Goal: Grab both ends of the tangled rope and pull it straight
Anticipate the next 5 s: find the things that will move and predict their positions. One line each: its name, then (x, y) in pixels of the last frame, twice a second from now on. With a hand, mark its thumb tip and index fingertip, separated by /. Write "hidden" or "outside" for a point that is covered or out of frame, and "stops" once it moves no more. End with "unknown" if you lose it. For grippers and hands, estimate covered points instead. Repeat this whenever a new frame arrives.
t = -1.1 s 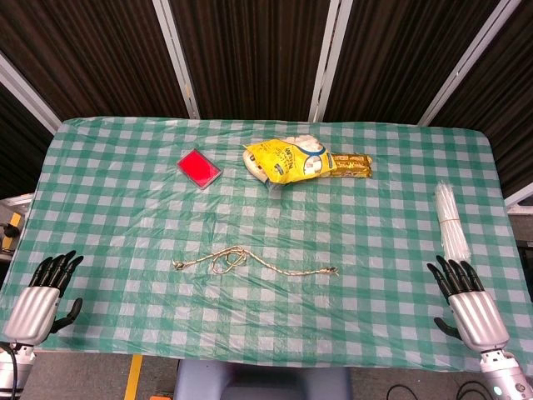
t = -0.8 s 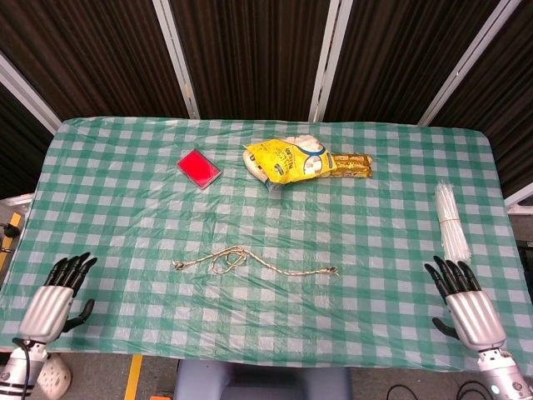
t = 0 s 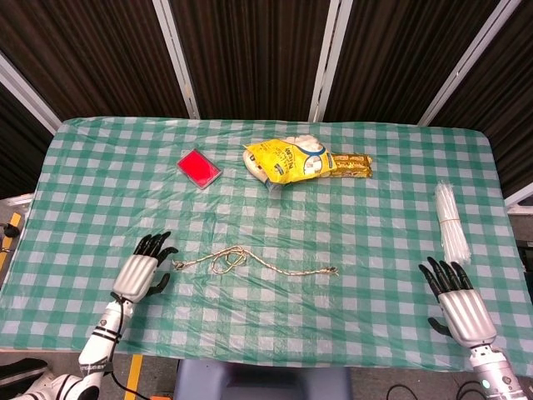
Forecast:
left robot hand: (167, 274)/(177, 251) (181, 268)/(185, 255) (189, 271)/(192, 262) (189, 270)/(192, 262) (188, 268)/(190, 262) (185, 267)/(187, 263) (180, 267)/(181, 263) (177, 267)/(178, 263) (176, 266)/(177, 262) stops
right robot hand: (429, 319)/(419, 266) (428, 319)/(418, 266) (430, 318)/(420, 265) (430, 318)/(421, 265) (430, 318)/(420, 264) (415, 314)/(403, 265) (378, 302)/(361, 266) (324, 277)/(316, 264) (316, 272)/(311, 265) stops

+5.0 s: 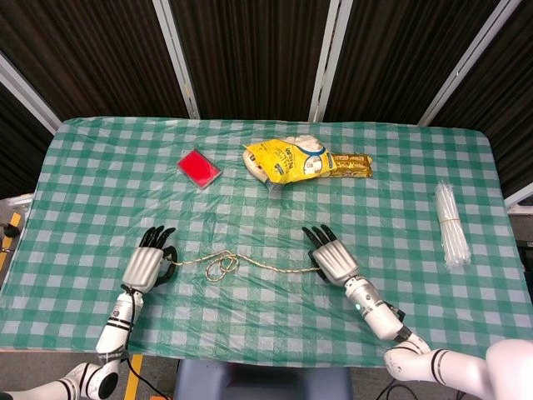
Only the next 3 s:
beige braided rope: (239, 264) (245, 265) (261, 252) (272, 255) (271, 260) stops
left robot hand: (174, 264)/(175, 260) (144, 252)/(145, 248) (115, 252)/(116, 248) (114, 252)/(115, 248) (119, 255)/(119, 251) (123, 258)/(123, 242) (123, 257)/(123, 223)
right robot hand: (317, 270)/(315, 266) (356, 253)/(354, 248) (409, 254)/(409, 250) (428, 259)/(429, 255) (420, 263)/(420, 259) (416, 265)/(412, 248) (417, 263)/(408, 228)

